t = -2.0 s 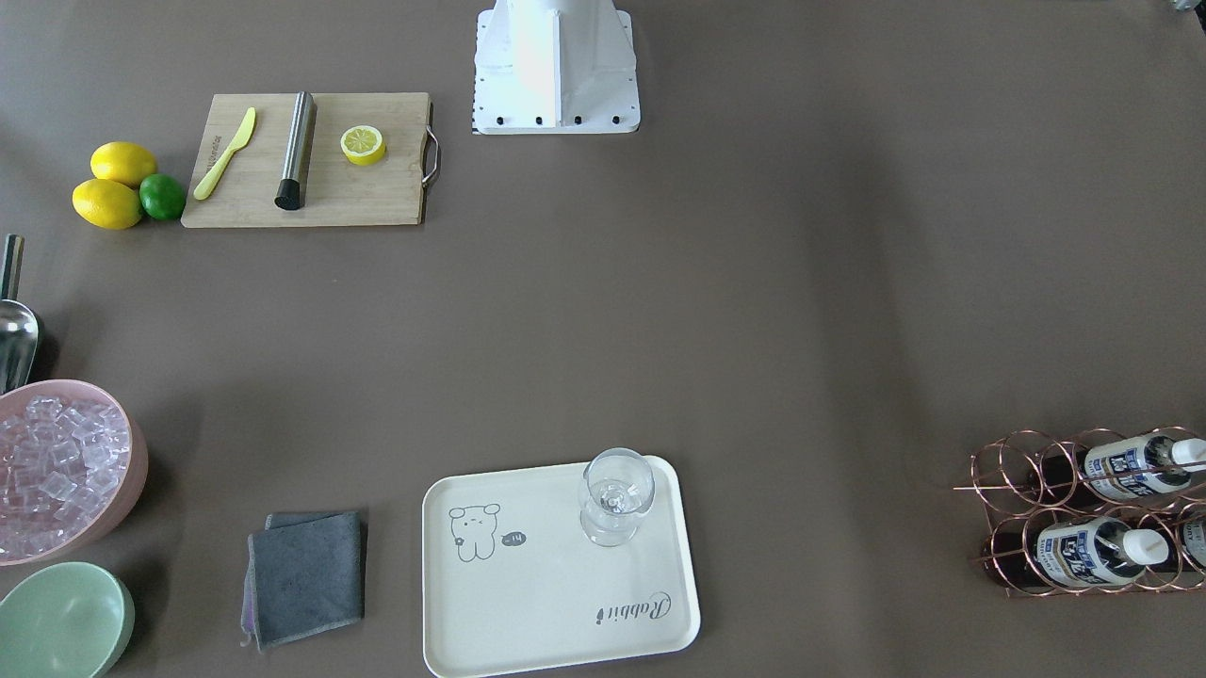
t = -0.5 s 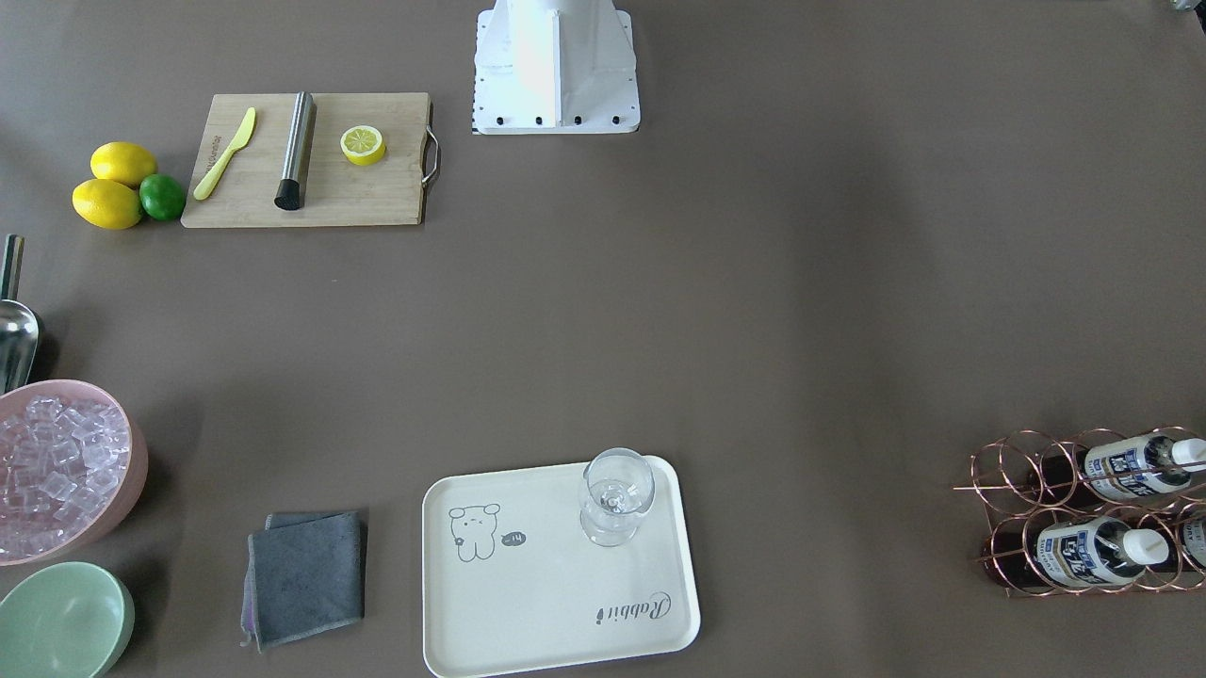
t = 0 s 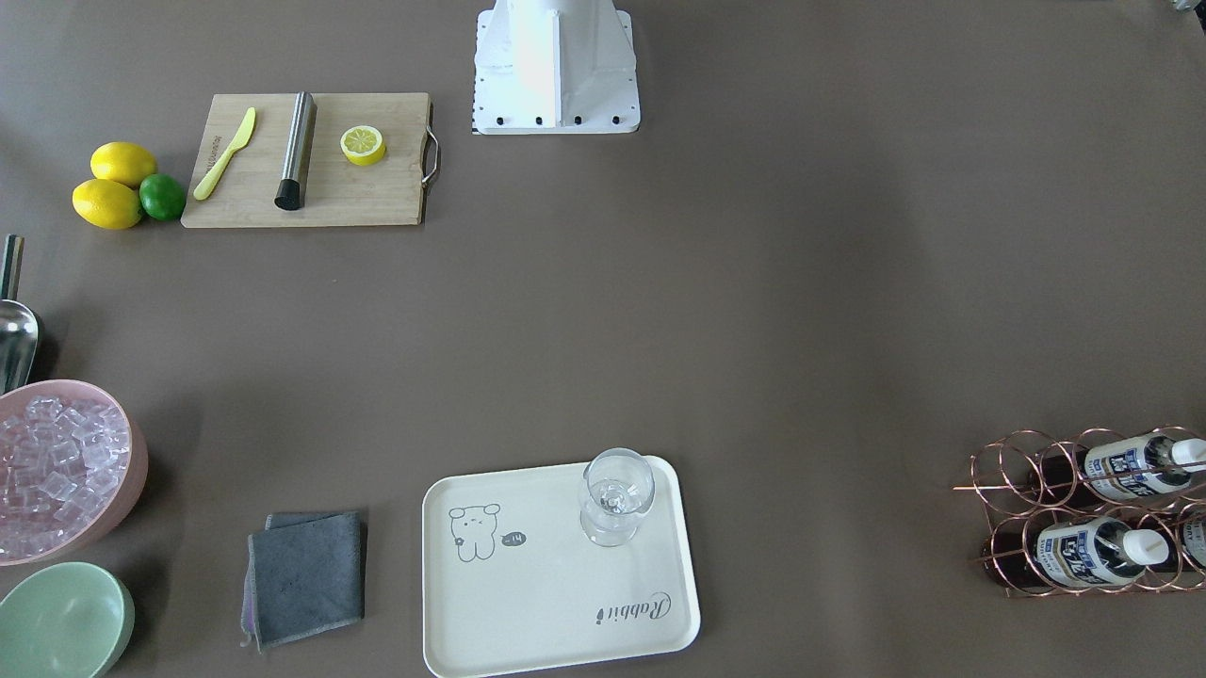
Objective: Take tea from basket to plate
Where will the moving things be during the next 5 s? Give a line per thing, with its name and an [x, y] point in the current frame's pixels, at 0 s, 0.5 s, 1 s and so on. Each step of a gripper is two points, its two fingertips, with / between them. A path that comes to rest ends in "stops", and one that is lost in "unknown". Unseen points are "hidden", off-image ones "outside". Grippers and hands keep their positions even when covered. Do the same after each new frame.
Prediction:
copper wire basket: [1104, 512] [1104, 512] [1104, 512] [1104, 512] [1104, 512] [1104, 512] [1104, 512] [1099, 494] [1094, 473] [1066, 433] [939, 306]
tea bottle with white cap: [1076, 552] [1076, 552] [1076, 552] [1076, 552] [1076, 552] [1076, 552] [1076, 552] [1071, 534] [1064, 514] [1033, 474] [891, 346]
tea bottle with white cap: [1123, 469] [1123, 469] [1123, 469] [1123, 469] [1123, 469] [1123, 469] [1123, 469] [1118, 451] [1111, 430] [1083, 389] [956, 259]
tea bottle with white cap: [1202, 541] [1202, 541] [1202, 541] [1202, 541] [1202, 541] [1202, 541] [1202, 541] [1201, 523] [1200, 503] [1176, 463] [1050, 339]
robot's left gripper: outside outside outside outside outside outside outside outside outside outside [1167, 156]/[1182, 179]

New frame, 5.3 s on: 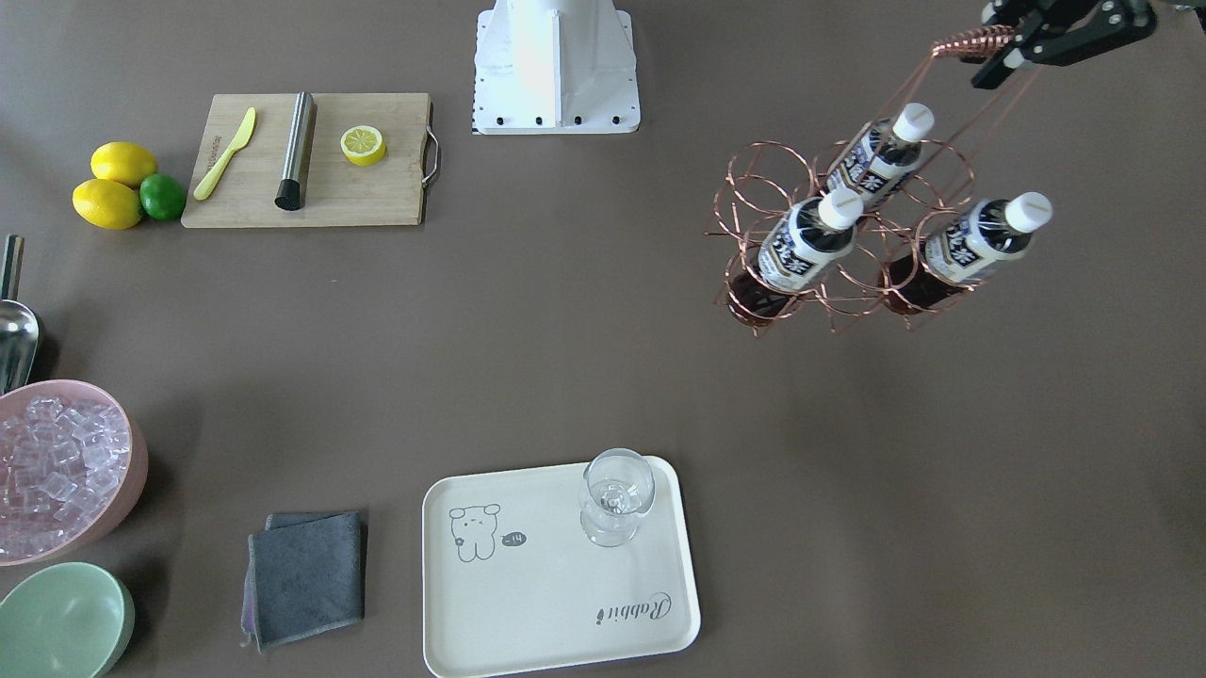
copper wire basket: [852, 218] [743, 244] [646, 267] [627, 275] [607, 283] [592, 289] stops
tea bottle with white cap: [793, 258] [683, 283] [584, 306] [564, 312] [545, 317] [529, 322] stops
tea bottle with white cap: [869, 169] [751, 202] [646, 231] [627, 238] [607, 246] [592, 252] stops
tea bottle with white cap: [963, 252] [841, 270] [732, 287] [710, 289] [687, 292] [669, 294] stops
robot's left gripper: [973, 69]/[985, 90] [756, 111]/[763, 132] [647, 145]/[651, 165] [612, 169]/[616, 188] [597, 189]/[600, 208] [596, 192]/[600, 211] [596, 186]/[600, 204] stops
robot's right gripper: outside outside outside outside outside outside outside outside [229, 359]/[166, 418] [432, 290]/[381, 354] [455, 275]/[402, 341]

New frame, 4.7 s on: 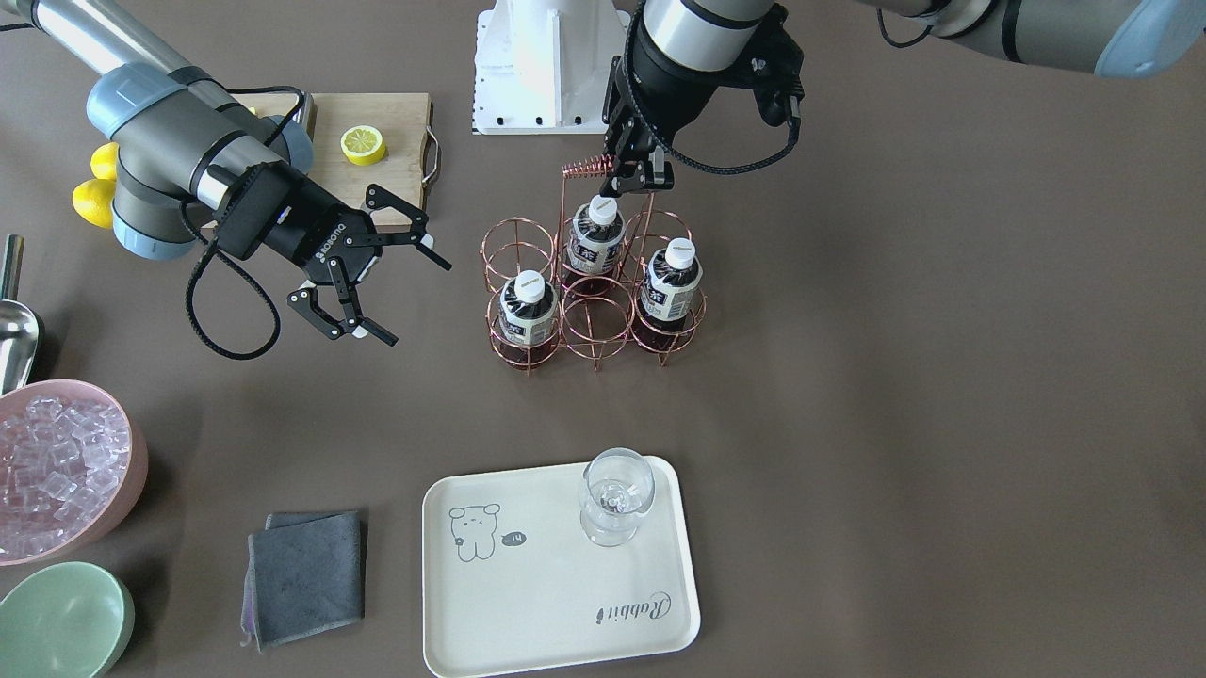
tea bottle with white cap: [528, 318] [528, 318] [528, 318] [528, 318] [528, 318] [528, 318] [528, 318] [527, 318] [525, 317] [524, 313] [522, 291]
robot's right gripper: [452, 269]/[401, 338] [460, 285]/[407, 345] [520, 265]/[471, 322] [558, 250]/[511, 308] [558, 257]/[514, 312] [557, 267]/[517, 316] [559, 270]/[524, 314] [560, 273]/[529, 310] [555, 283]/[538, 303] [550, 281]/[533, 302] [549, 256]/[531, 278]

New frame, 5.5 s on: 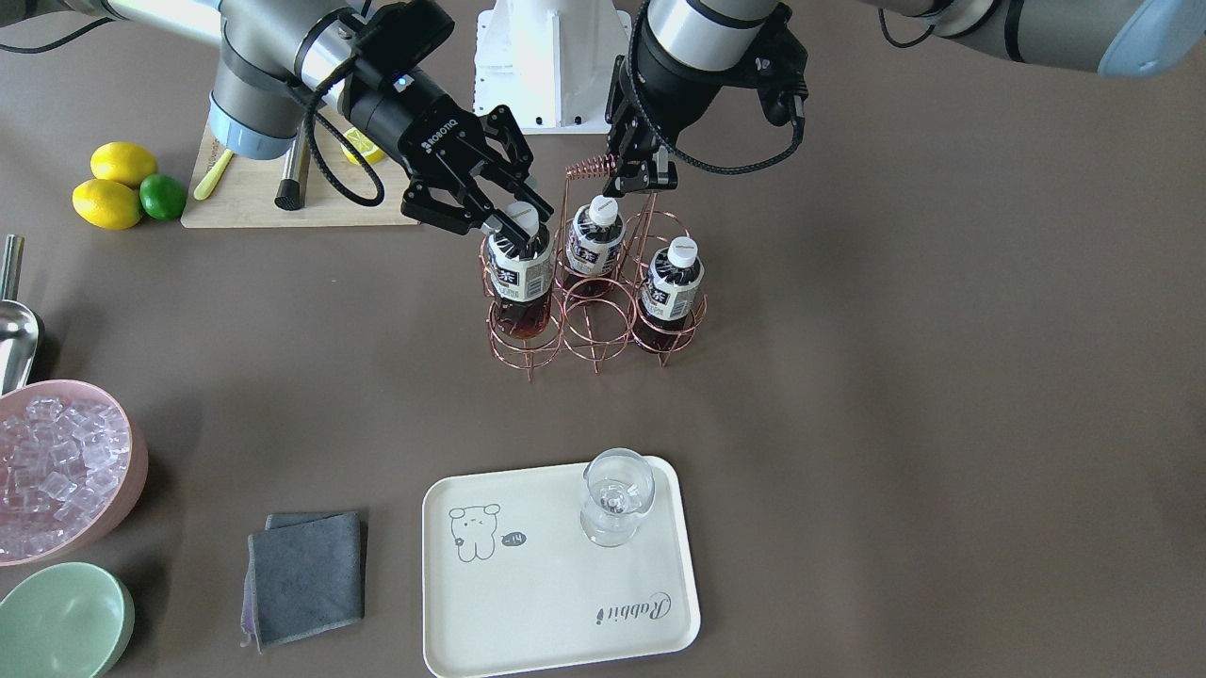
copper wire basket: [594, 283] [590, 284] [586, 286] [648, 300] [754, 323] [874, 346] [992, 383] [1083, 442] [1125, 474] [1120, 479] [1116, 485]
tea bottle with white cap: [520, 271] [474, 305] [428, 338] [410, 411] [412, 511] [422, 560] [437, 551] [445, 545] [451, 541] [457, 537] [463, 534]
tea bottle with white cap: [594, 247] [592, 248] [590, 250] [652, 264] [757, 286] [881, 307] [1010, 343] [1113, 401] [1158, 433] [1148, 439] [1138, 445]
tea bottle with white cap: [669, 292] [667, 295] [664, 298] [730, 318] [843, 349] [970, 380] [1088, 425] [1166, 491] [1203, 526] stops
robot's left gripper: [605, 183]/[609, 202] [606, 183]/[610, 202] [610, 182]/[614, 201] [636, 189]/[640, 208] [809, 196]/[818, 218] [979, 237]/[988, 259] [1162, 301]/[1172, 323] outside outside outside outside
robot's right gripper: [549, 220]/[529, 242] [537, 210]/[515, 233] [464, 262]/[437, 286] [399, 398]/[366, 422] [407, 529]/[369, 554] [393, 574]/[356, 597] [434, 544]/[401, 563] [434, 544]/[401, 561] [449, 543]/[417, 560] [459, 536]/[427, 553] [473, 522]/[435, 542]

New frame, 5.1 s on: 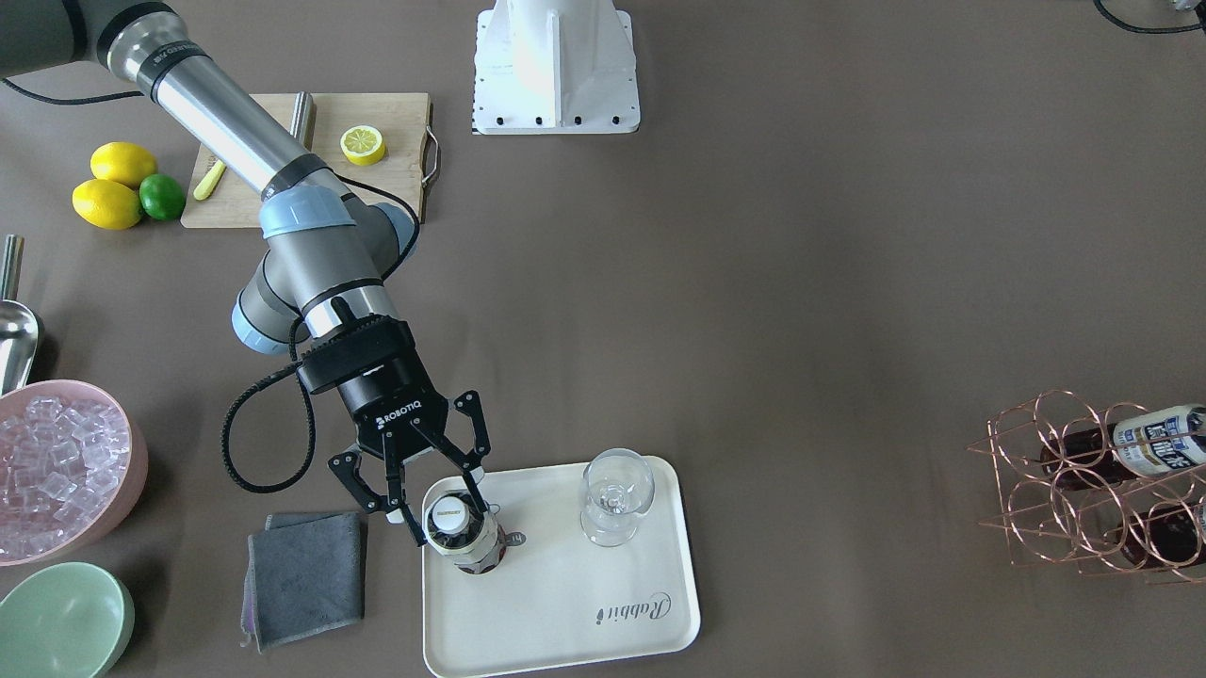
copper wire basket: [1116, 486] [1111, 494] [1114, 492] [1129, 474] [1136, 465] stops
tea bottle with white cap: [1136, 446] [1135, 455] [1140, 452] [1153, 434] [1159, 426] stops
tea bottle with white cap: [1199, 535] [1199, 545] [1200, 542] [1203, 518] [1204, 507] stops
robot's right gripper: [479, 517]/[430, 543] [500, 473]/[412, 524] [477, 402]/[391, 458] [452, 343]/[374, 397] [391, 315]/[319, 360] [237, 329]/[159, 355] [36, 319]/outside outside outside stops

